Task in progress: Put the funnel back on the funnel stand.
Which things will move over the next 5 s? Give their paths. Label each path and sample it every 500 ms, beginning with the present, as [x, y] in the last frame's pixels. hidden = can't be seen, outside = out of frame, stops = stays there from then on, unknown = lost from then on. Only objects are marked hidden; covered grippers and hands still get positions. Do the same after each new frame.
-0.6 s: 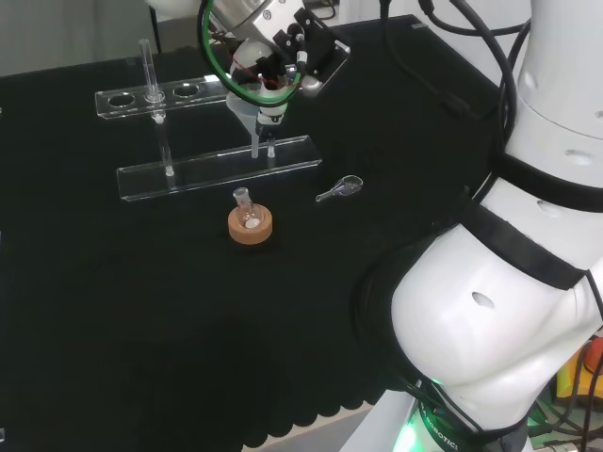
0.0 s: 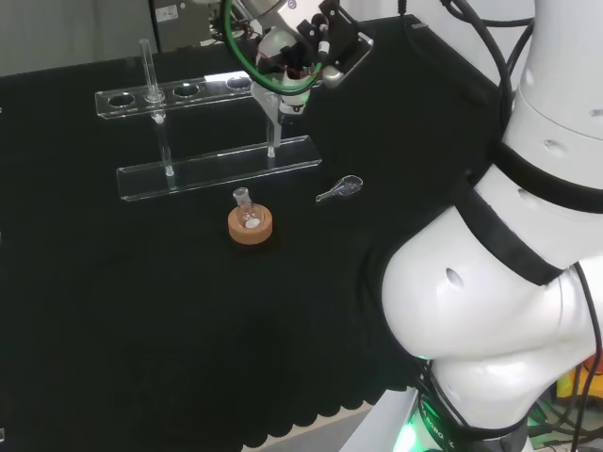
translucent plastic funnel: [272, 100] [285, 69] [298, 38] [309, 14] [309, 13] [300, 22] [302, 30] [302, 38] [301, 47] [299, 53] [296, 64]
robot's hand: [287, 98] [314, 80] [314, 43] [322, 12] [322, 14] [312, 19] [309, 29] [316, 35] [313, 46] [310, 43] [299, 40]

